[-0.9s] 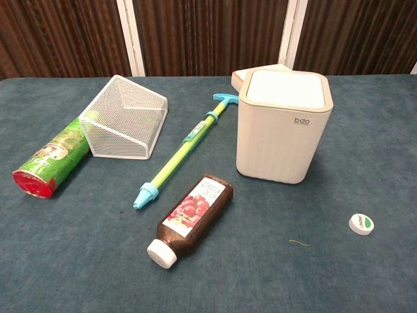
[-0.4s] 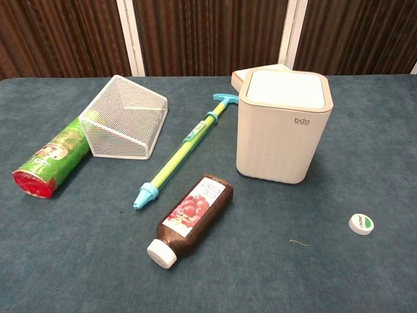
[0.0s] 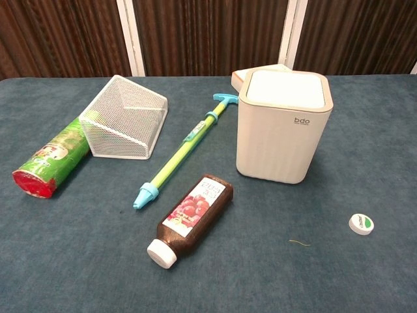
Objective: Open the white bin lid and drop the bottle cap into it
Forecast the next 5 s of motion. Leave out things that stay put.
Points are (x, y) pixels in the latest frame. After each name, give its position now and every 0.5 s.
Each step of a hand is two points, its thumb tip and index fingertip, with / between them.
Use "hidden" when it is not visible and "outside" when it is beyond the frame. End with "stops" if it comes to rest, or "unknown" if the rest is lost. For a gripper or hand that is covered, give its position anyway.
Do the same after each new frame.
white bin lid: (286, 89) (286, 89) (286, 89) (286, 89) (286, 87) (290, 73) (291, 57) stops
five-fingered robot hand: outside (390, 99)/(345, 63) (333, 112)/(295, 83) (326, 124)/(289, 93) (323, 128)/(286, 95) (331, 109)/(295, 71) outside outside (404, 211)/(377, 178) (384, 229)/(358, 200) (376, 237)/(351, 210)

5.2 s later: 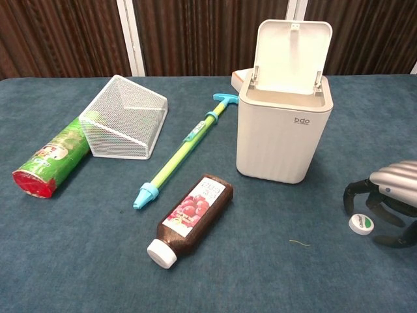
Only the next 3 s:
white and green bottle cap: (361, 224) (367, 211) (372, 170) (350, 83) (298, 73) hidden hidden
five-fingered robot hand: (375, 239)/(350, 214) (375, 221)/(359, 203) (379, 180)/(365, 160) (355, 95)/(345, 73) (304, 87)/(292, 62) (353, 107)/(326, 46) outside

